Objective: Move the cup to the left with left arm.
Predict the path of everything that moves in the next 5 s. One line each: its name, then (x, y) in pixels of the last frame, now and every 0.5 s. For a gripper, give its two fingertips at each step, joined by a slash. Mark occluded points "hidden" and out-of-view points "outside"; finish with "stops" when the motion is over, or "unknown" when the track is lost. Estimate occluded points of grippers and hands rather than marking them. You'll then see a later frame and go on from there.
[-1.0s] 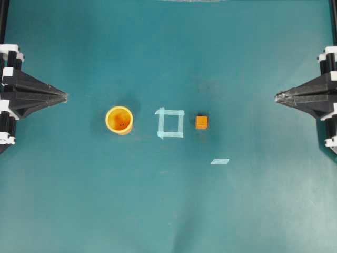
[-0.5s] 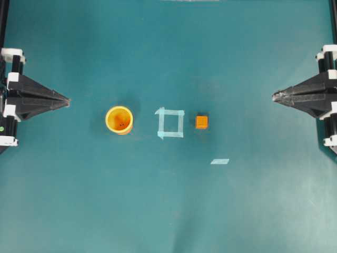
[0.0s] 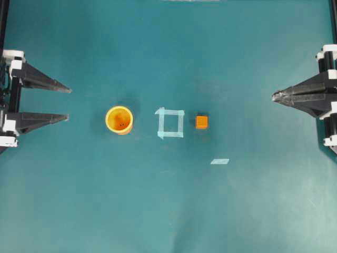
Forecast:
orange cup: (120, 120) (120, 120) (120, 120) (120, 120) (120, 120) (121, 121) (124, 121) (126, 121) (126, 121) (121, 120) (107, 119)
left gripper: (71, 91)/(68, 117) (86, 99)/(83, 124) (101, 107)/(100, 135) (107, 108)/(107, 135) (111, 107)/(113, 135) (118, 107)/(121, 138) (123, 107)/(126, 137) (130, 107)/(132, 137) (131, 108)/(133, 137) (125, 106)/(128, 135) (109, 107)/(111, 135)

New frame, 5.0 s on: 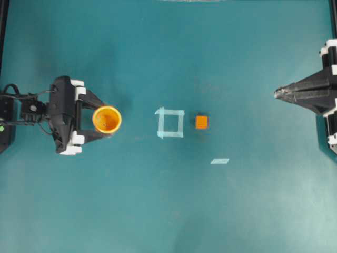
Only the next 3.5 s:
orange cup: (107, 119) (88, 118) (67, 117) (60, 115) (59, 116) (54, 115) (53, 116) (52, 117)
left gripper: (109, 107)/(112, 135) (90, 105)/(94, 134) (71, 102)/(74, 132) (64, 101)/(67, 131) (63, 102)/(66, 132) (58, 100)/(61, 130) stops

